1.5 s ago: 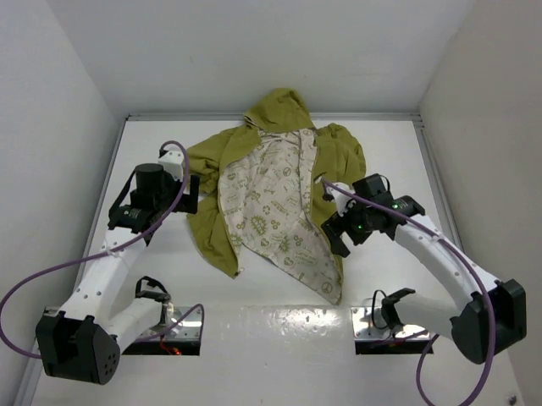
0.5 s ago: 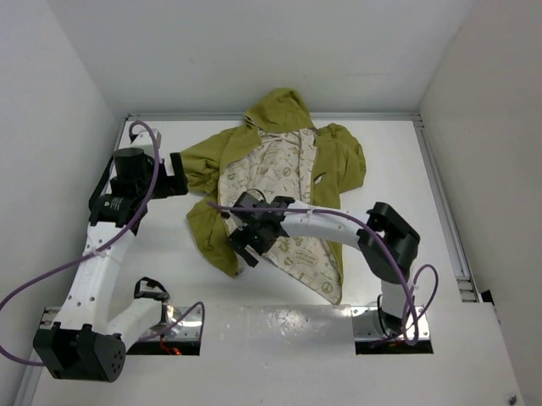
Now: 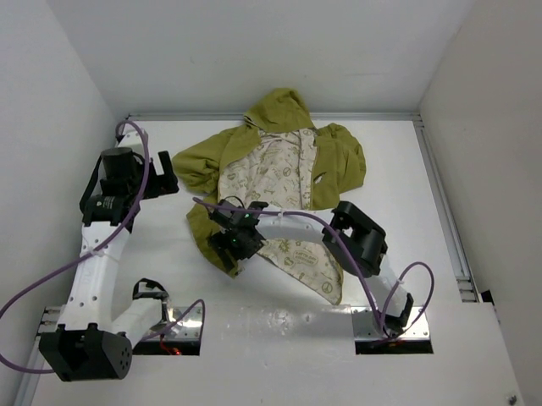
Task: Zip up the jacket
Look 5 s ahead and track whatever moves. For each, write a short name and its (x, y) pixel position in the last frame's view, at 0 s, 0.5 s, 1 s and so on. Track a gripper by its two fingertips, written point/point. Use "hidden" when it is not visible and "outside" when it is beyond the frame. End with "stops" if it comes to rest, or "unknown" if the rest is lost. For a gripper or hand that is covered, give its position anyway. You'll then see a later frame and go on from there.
robot's left gripper: (143, 183)/(175, 179) (142, 184)/(174, 178) (165, 190)/(193, 193) (201, 206)/(215, 215) (209, 218)/(216, 224) (211, 218)/(216, 223) (216, 221)/(219, 224) (216, 222)/(219, 226) (217, 223)/(219, 225) (219, 225)/(220, 225) (222, 218)/(222, 218)
robot's right gripper: (229, 268)/(248, 256) (232, 262)/(240, 258) (242, 250)/(243, 250) (220, 212)/(220, 212) (217, 209)/(217, 209) (216, 209)/(217, 209) (213, 212)/(213, 212) (215, 212)/(215, 212) (216, 211)/(216, 211) (216, 211)/(216, 211) (240, 200)/(247, 197)

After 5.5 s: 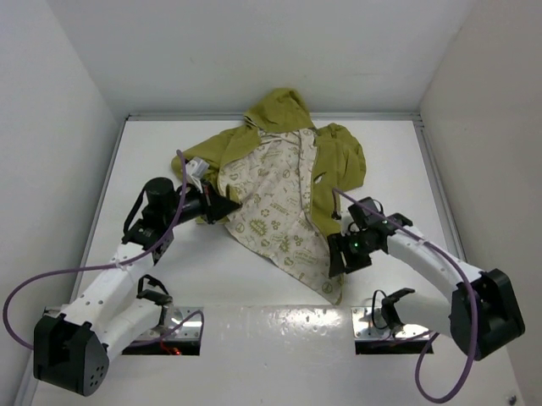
olive green hooded jacket: (281, 185) (281, 185) (277, 174) (277, 174) (278, 175) (278, 176) (278, 177) (282, 180) (289, 184) (303, 187) (298, 189)
robot's left gripper: (238, 204)/(238, 204) (235, 201)/(235, 201) (235, 195)/(235, 195) (236, 191)/(236, 191) (236, 191)/(236, 191) (231, 191)/(231, 191) (228, 189)/(228, 189) (225, 193)/(225, 193) (225, 193)/(225, 193) (204, 195)/(204, 195) (274, 222)/(274, 222)
robot's right gripper: (330, 274)/(344, 271) (337, 263)/(337, 263) (341, 182)/(342, 182) (272, 218)/(280, 215) (295, 243)/(310, 238) (270, 236)/(290, 234) (272, 241)/(284, 239) (320, 243)/(320, 243) (367, 243)/(368, 243) (385, 243)/(386, 243) (349, 248)/(350, 248)

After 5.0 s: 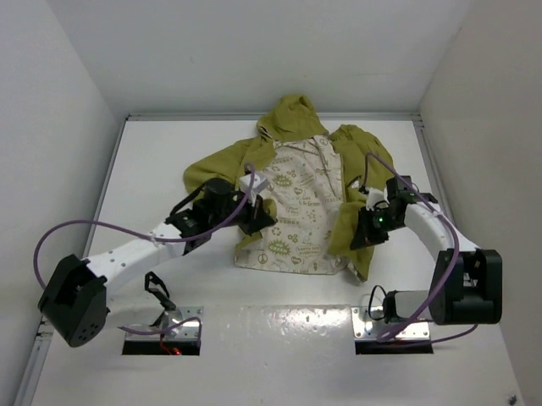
robot's left gripper: (273, 219)/(273, 219) (272, 234)/(272, 234) (265, 248)/(265, 248) (265, 243)/(265, 243) (264, 241)/(264, 241) stops
robot's right gripper: (351, 247)/(351, 247) (362, 245)/(363, 244) (390, 250)/(391, 250) (396, 260)/(398, 259) (372, 262)/(392, 257) (372, 276)/(392, 269) (368, 283)/(387, 275) (372, 266)/(372, 265) (360, 234)/(363, 233) (362, 251)/(373, 248) (358, 256)/(365, 253)

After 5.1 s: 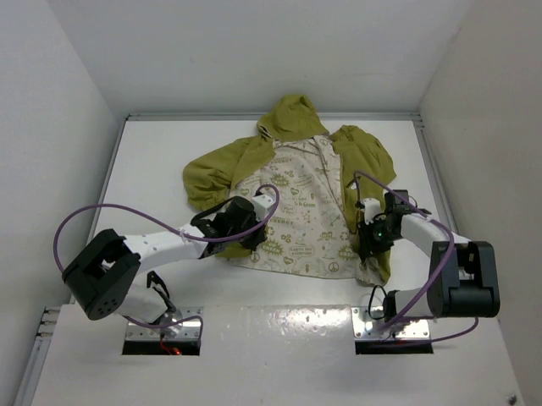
olive green hooded jacket: (299, 192) (296, 186) (291, 184) (291, 188) (291, 194) (289, 201) (288, 201) stops
robot's left gripper: (263, 238)/(263, 238) (262, 235)/(262, 235) (278, 228)/(278, 228) (288, 229)/(288, 229) (287, 235)/(287, 235) (283, 227)/(283, 227) (273, 205)/(273, 205) (266, 195)/(266, 195) stops
robot's right gripper: (360, 256)/(364, 254) (374, 220)/(375, 220) (330, 222)/(330, 222) (311, 217)/(311, 217) (302, 224)/(302, 223) (299, 222)/(299, 222) (294, 206)/(294, 206) (284, 177)/(284, 177) (283, 179)/(283, 179) stops

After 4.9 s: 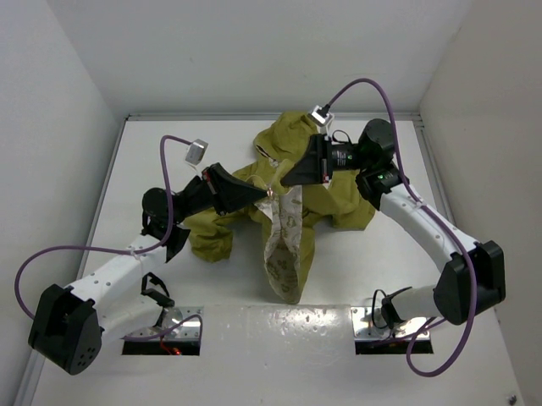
robot's left gripper: (266, 191)/(266, 191) (266, 191)/(266, 191) (266, 189)/(266, 189) (275, 197)/(275, 197) (276, 201)/(276, 201) (281, 206)/(281, 206) (282, 209)/(282, 209) (282, 203)/(282, 203) (281, 201)/(281, 201) (281, 201)/(281, 201) (282, 207)/(282, 207)
robot's right gripper: (280, 181)/(280, 181) (280, 181)/(280, 181) (277, 190)/(277, 190) (281, 196)/(281, 196) (285, 202)/(285, 201) (286, 204)/(286, 203) (289, 212)/(289, 211) (292, 213)/(293, 203) (290, 204)/(290, 203) (288, 205)/(288, 205) (288, 216)/(288, 215)

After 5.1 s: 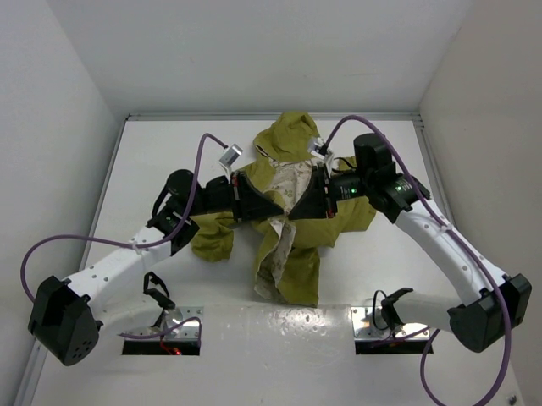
robot's left gripper: (283, 207)/(283, 207) (285, 210)/(285, 210) (281, 200)/(281, 200) (281, 229)/(281, 229) (281, 231)/(281, 231) (282, 235)/(282, 235) (282, 235)/(282, 235) (281, 235)/(281, 235) (281, 234)/(281, 234) (279, 229)/(279, 229) (279, 229)/(279, 229)
robot's right gripper: (289, 217)/(289, 216) (290, 223)/(290, 222) (303, 232)/(305, 222) (293, 224)/(291, 215) (289, 237)/(285, 229) (284, 239)/(281, 235) (283, 240)/(282, 238) (283, 243)/(282, 241) (281, 243)/(280, 241) (277, 240)/(277, 239) (277, 239)/(276, 238)

